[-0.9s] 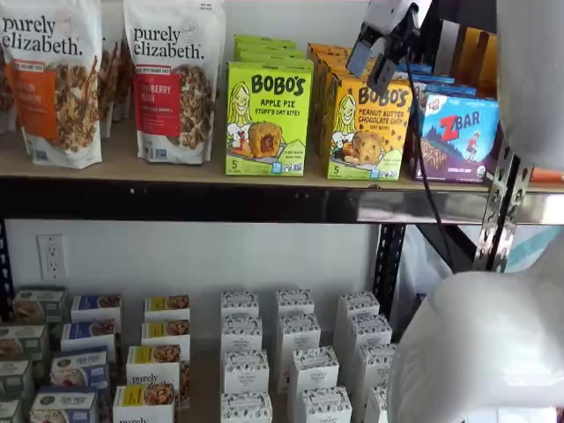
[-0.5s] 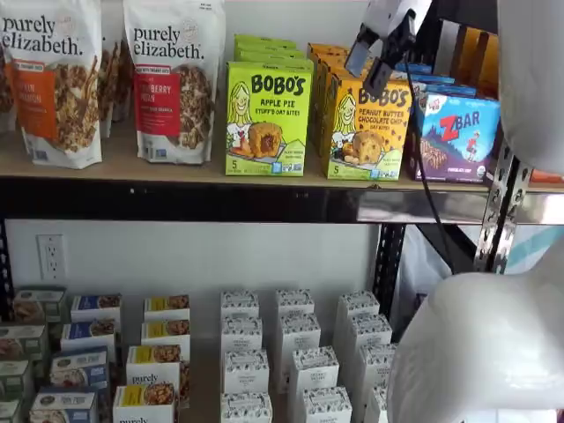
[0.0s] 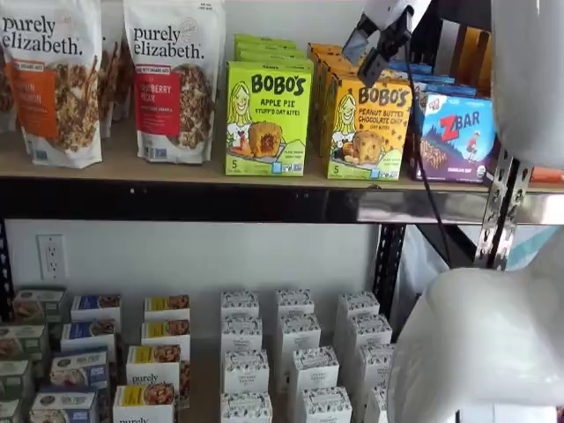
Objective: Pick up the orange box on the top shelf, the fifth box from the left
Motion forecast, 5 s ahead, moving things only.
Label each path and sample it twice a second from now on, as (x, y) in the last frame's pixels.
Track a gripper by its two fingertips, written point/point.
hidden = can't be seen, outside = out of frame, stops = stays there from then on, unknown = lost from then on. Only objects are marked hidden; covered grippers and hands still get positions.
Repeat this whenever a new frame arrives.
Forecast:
robot gripper: (349, 60)/(366, 83) (355, 48)/(364, 79) (361, 60)/(369, 94) (363, 68)/(370, 104) (361, 73)/(371, 107) (360, 78)/(373, 109) (362, 81)/(376, 113) (361, 83)/(374, 116) (360, 87)/(370, 121) (360, 89)/(370, 122) (362, 97)/(368, 122)

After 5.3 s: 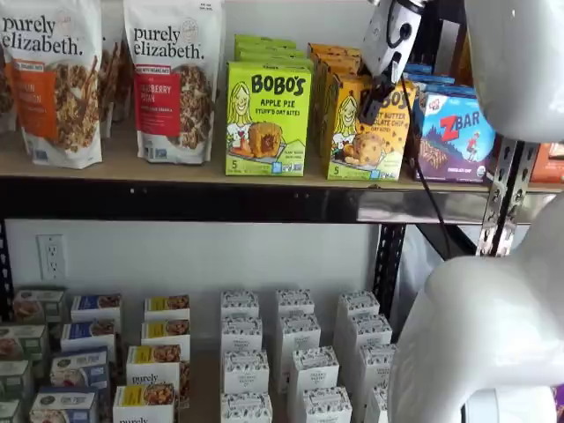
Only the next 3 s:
orange Bobo's peanut butter oat bites box: (368, 127) (368, 127) (368, 127) (372, 122) (381, 121) (389, 126) (393, 134)
robot gripper: (363, 108)/(367, 122) (364, 108)/(368, 121) (363, 107)/(367, 120) (366, 101)/(370, 114) (375, 97)/(379, 111) (384, 101)/(388, 116) (387, 108)/(392, 124)

